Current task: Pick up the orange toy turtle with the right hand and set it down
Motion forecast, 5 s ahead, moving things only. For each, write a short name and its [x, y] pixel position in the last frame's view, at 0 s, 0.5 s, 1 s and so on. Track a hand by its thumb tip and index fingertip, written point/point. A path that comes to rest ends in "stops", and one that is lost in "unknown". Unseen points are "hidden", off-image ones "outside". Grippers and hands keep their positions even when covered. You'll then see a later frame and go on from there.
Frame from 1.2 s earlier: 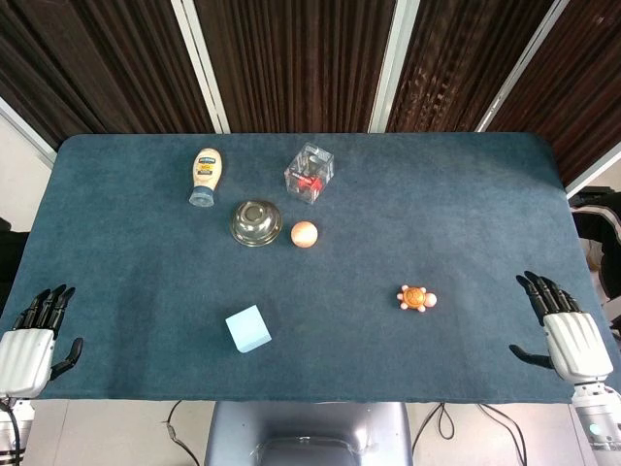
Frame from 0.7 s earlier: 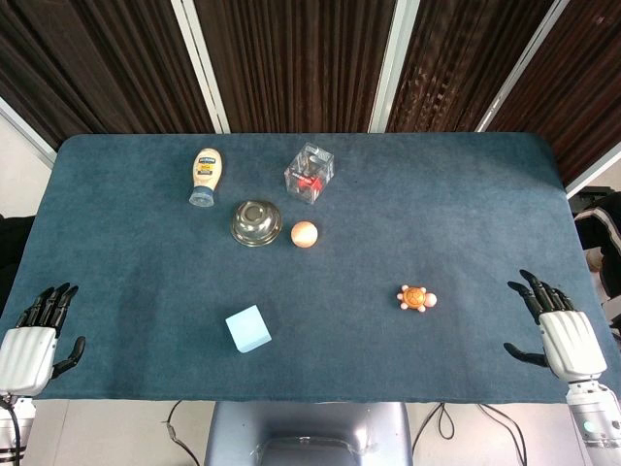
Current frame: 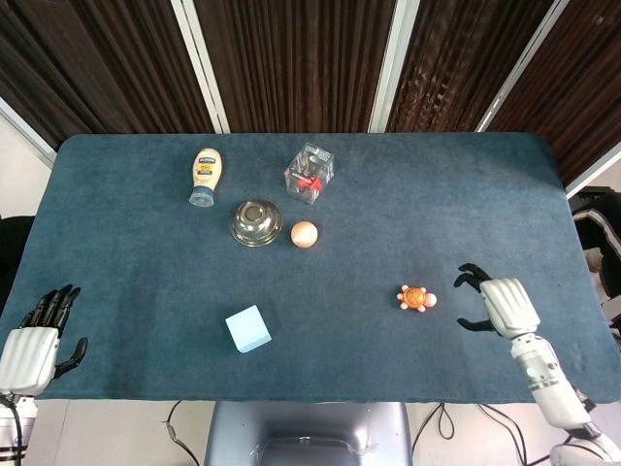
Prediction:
orange toy turtle: [416, 298] [416, 298] [415, 296] [414, 293] [414, 290] [413, 289] [408, 281] [407, 279] [406, 280] [402, 285] [400, 283]
right robot hand: [458, 320]/[455, 284] [432, 314]/[428, 285] [420, 310]/[419, 286] [416, 305]/[420, 291] [415, 302]/[422, 295] [417, 303]/[422, 291] [426, 309]/[421, 266] [429, 304]/[425, 255] [412, 299]/[410, 265] [402, 298]/[405, 275] [403, 298]/[403, 271]

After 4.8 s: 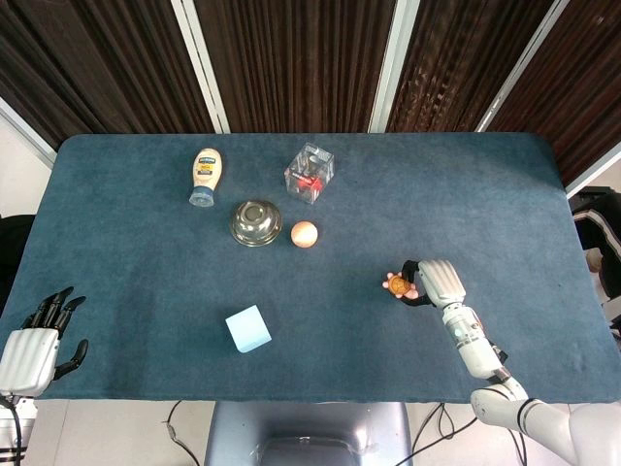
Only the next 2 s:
right robot hand: [401, 298]/[405, 278] [407, 299]/[400, 261] [415, 313]/[408, 254] [482, 324]/[489, 257] [500, 336]/[508, 269]

